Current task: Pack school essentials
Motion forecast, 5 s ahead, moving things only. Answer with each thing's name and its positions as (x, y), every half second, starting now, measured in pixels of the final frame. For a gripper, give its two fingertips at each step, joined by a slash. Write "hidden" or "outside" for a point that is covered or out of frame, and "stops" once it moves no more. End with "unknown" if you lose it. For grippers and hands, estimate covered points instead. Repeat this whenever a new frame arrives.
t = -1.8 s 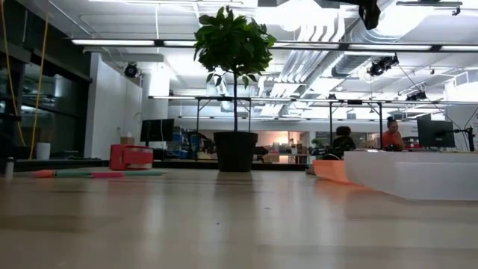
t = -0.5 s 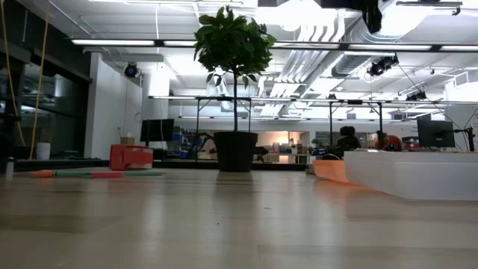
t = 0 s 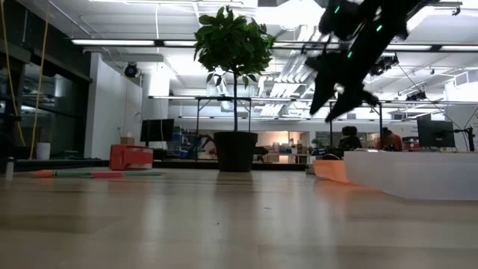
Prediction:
green and yellow crayon box: (320, 169) (320, 169) (320, 169) (322, 115) (324, 61) (331, 19) (356, 27) (378, 48) (395, 91) (413, 134) (421, 163)
robot's right gripper: (311, 115)/(325, 121) (303, 150)/(318, 148) (311, 168)/(318, 166) (307, 153)/(307, 153) (306, 78)/(306, 78) outside outside (408, 25)/(408, 25) (442, 114)/(442, 114) (429, 134)/(429, 134) (427, 134)/(416, 132)

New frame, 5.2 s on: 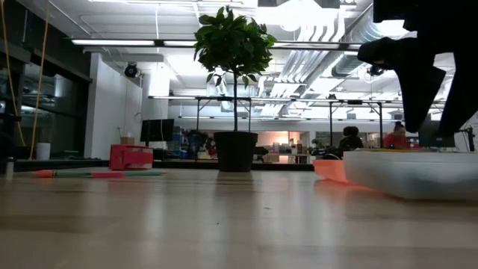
green pencil with orange cap: (99, 173) (99, 173) (99, 173) (99, 173) (99, 173) (98, 173) (98, 173) (105, 165) (146, 105) (193, 3) (229, 3)
robot's left gripper: outside outside outside outside (175, 3)/outside (146, 133)/(152, 130) (131, 174)/(137, 173) (135, 173)/(135, 173) (192, 73)/(192, 73) outside outside
robot's right gripper: (433, 135)/(407, 131) (396, 49)/(390, 64) outside outside outside outside outside outside outside outside outside

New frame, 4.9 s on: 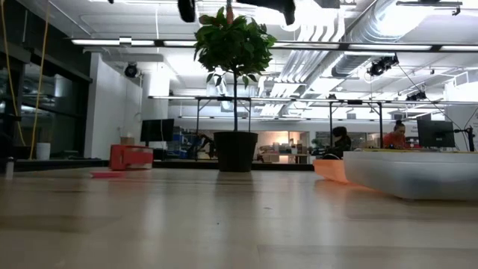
green pencil with orange cap: (229, 3) hidden hidden (322, 4) (343, 6) (396, 31) (421, 89) (447, 146) (447, 150) (447, 150) (452, 151)
robot's right gripper: outside outside outside outside outside (391, 38)/(391, 38) outside outside outside outside outside

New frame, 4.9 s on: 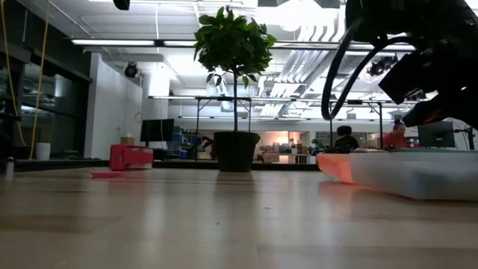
robot's right gripper: outside outside outside outside outside outside outside outside outside/(326, 19) outside outside

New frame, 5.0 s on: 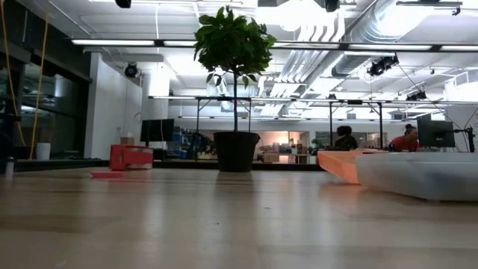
pink eraser: (108, 175) (108, 175) (108, 175) (108, 175) (107, 175) (106, 171) (166, 58) hidden hidden hidden hidden
robot's left gripper: outside outside (119, 140)/(125, 137) (105, 175)/(110, 176) (105, 176)/(108, 177) (105, 175)/(107, 175) (182, 76)/(183, 70) outside outside outside outside
robot's right gripper: outside outside outside outside outside outside outside/(286, 1) outside outside outside outside

